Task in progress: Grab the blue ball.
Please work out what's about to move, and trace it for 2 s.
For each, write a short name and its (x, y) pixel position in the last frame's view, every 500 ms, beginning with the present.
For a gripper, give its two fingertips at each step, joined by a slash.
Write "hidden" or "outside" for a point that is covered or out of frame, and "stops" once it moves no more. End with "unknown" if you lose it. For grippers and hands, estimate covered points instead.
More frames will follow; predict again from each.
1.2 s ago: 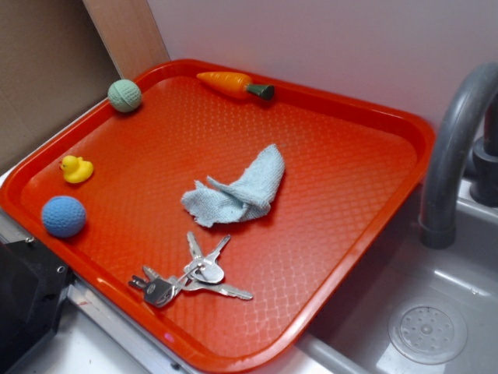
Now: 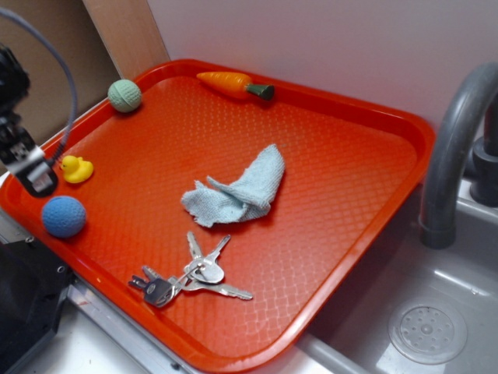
blue dimpled ball: (64, 217) (64, 218) (64, 219) (68, 166) (56, 65)
robot's right gripper: (24, 150)/(50, 170) (58, 190)/(83, 210) (72, 217)/(89, 232) (78, 187)/(93, 199) (62, 49)/(82, 56)

